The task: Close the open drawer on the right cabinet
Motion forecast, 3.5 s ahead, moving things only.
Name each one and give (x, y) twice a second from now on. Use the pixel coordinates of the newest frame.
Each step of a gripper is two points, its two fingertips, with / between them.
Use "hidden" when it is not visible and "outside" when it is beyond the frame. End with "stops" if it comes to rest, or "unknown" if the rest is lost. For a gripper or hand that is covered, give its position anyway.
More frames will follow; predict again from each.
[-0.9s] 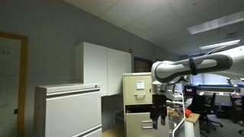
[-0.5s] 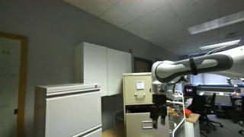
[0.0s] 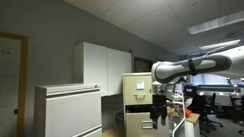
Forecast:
beige filing cabinet drawer: (147, 127) (147, 127) (147, 127) (147, 127) (147, 127) (145, 125) (143, 124) (142, 121)
black robot gripper: (155, 129)/(164, 126) (141, 133)/(149, 129) (138, 129)/(145, 126) (137, 123)/(144, 121) (136, 116)/(143, 116) (136, 115)/(142, 115) (136, 114)/(142, 114) (136, 111)/(141, 111)

